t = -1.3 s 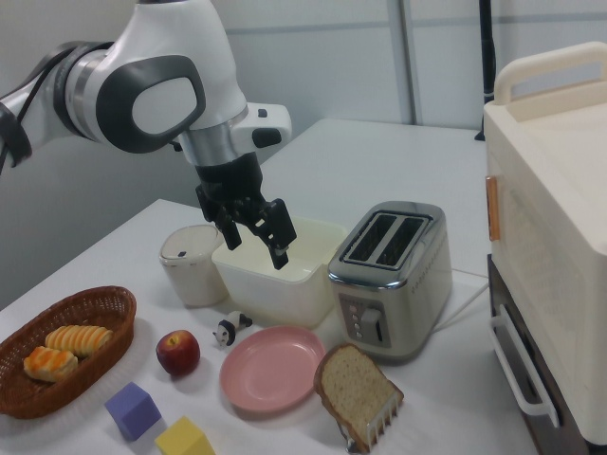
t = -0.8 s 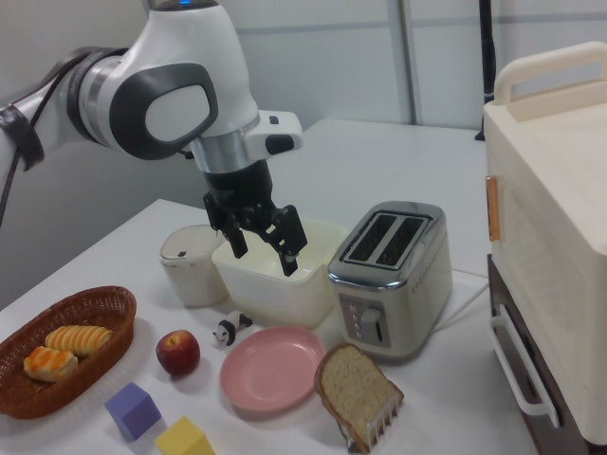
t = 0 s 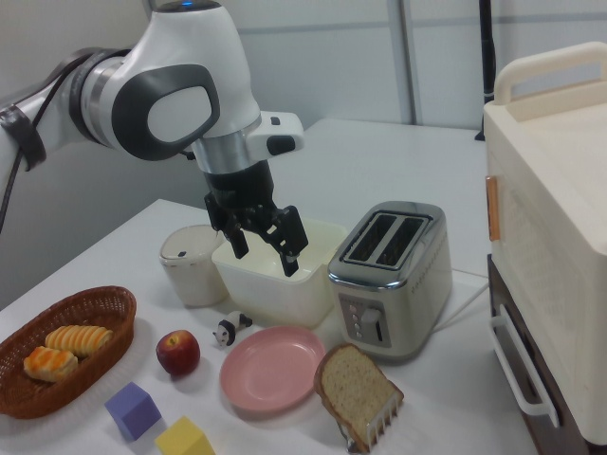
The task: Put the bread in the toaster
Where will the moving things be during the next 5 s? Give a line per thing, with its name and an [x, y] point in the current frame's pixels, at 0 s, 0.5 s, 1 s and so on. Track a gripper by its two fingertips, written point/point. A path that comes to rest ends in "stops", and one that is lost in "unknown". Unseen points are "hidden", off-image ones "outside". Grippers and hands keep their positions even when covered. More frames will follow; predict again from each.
gripper: [291, 272]/[246, 256] [292, 273]/[247, 257] [308, 301]/[263, 285] [341, 344]/[297, 327] [355, 362]/[311, 346] [357, 369]/[315, 354] [347, 362]/[305, 349] [357, 380]/[316, 367] [349, 381]/[328, 374] [342, 378]/[336, 376] [343, 375]/[337, 373]

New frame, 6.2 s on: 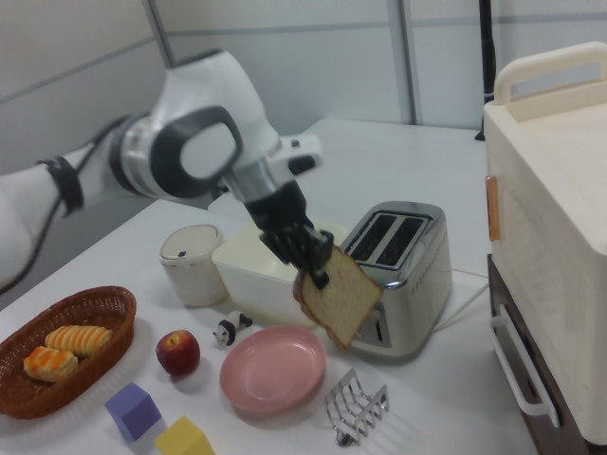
slice of bread: [337, 294] [333, 269] [336, 244] [336, 221] [329, 207] [337, 206] [345, 206] [349, 210] [354, 217] [363, 228] [370, 236]
gripper: [325, 285]/[319, 284] [320, 258]/[314, 257] [315, 239]/[310, 238] [322, 213]/[317, 212] [316, 204]/[311, 204] [325, 198]/[320, 198] [334, 202]/[329, 202] [338, 206]/[333, 206] [339, 209]/[333, 209] [339, 209]/[331, 208] [348, 208]/[320, 206]

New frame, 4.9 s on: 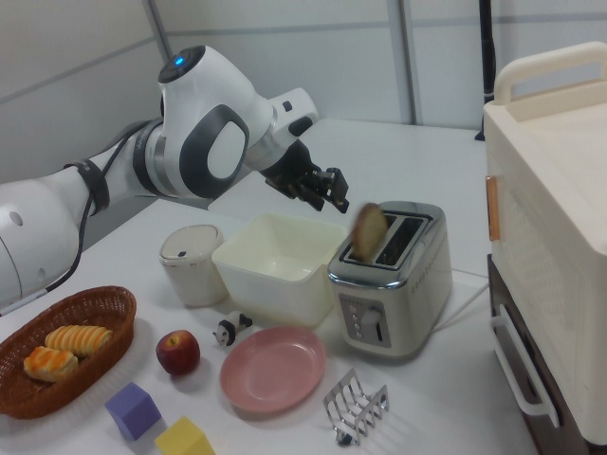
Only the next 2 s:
gripper: [345, 209]/[323, 207] [352, 206]/[315, 204] [331, 223]/[290, 217] [287, 248]/[248, 237] [281, 255]/[242, 242]

